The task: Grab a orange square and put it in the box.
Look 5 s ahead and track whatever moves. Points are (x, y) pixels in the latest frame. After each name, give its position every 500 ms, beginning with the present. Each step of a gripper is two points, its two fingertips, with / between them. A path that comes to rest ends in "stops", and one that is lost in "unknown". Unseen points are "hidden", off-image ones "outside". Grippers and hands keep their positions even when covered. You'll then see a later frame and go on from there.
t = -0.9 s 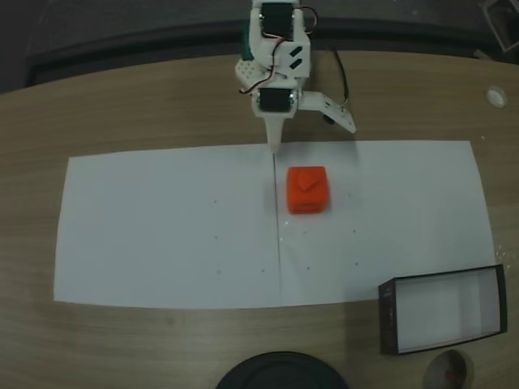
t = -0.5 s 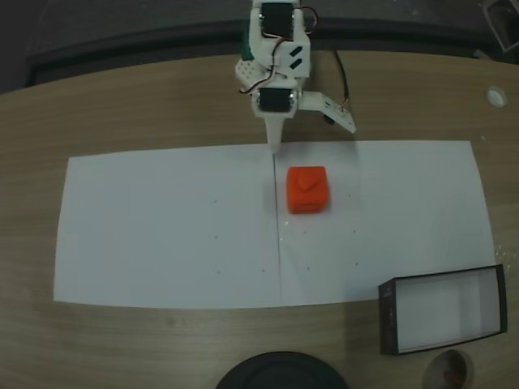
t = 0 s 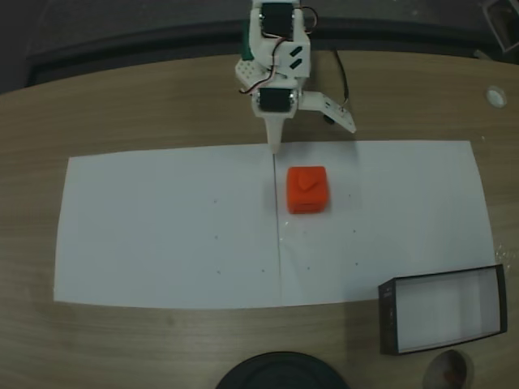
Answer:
orange block: (307, 190) (307, 190) (307, 190) (307, 190) (307, 190) (307, 190) (314, 189) (406, 193) (450, 253) (461, 294) (463, 306)
gripper: (274, 166)/(274, 166) (274, 172)/(274, 172) (276, 132)/(280, 144) (306, 162)/(292, 132) (301, 187)/(293, 140) (311, 197)/(304, 151) (312, 207)/(309, 189) (433, 202)/(414, 193) (475, 274)/(457, 264) (484, 310)/(467, 301) (484, 322)/(469, 313)

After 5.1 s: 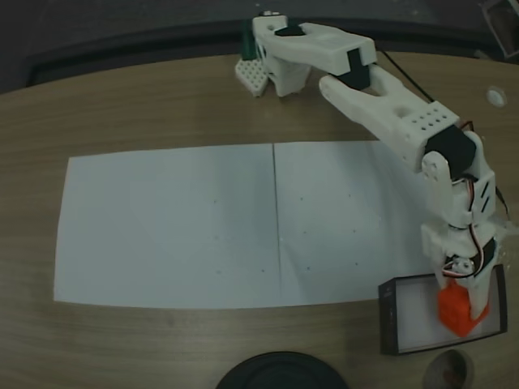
orange block: (463, 307) (456, 307) (437, 314) stops
gripper: (484, 322)/(469, 313) (474, 319)/(454, 303) (469, 316)/(460, 308) (439, 198)/(439, 198) outside outside outside outside (291, 140)/(291, 140) (288, 178)/(288, 178) (298, 165)/(298, 165)

